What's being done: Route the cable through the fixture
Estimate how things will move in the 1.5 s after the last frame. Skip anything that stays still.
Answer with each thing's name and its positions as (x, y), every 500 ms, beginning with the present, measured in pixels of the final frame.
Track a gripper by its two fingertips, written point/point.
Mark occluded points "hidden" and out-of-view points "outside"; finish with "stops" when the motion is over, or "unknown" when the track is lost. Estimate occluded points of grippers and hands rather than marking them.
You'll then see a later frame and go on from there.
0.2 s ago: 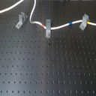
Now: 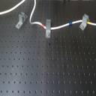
white cable: (41, 24) (39, 23) (37, 23) (37, 23)
robot gripper: outside (25, 1)/(28, 1) (23, 3)/(25, 2) (21, 3)/(23, 2)

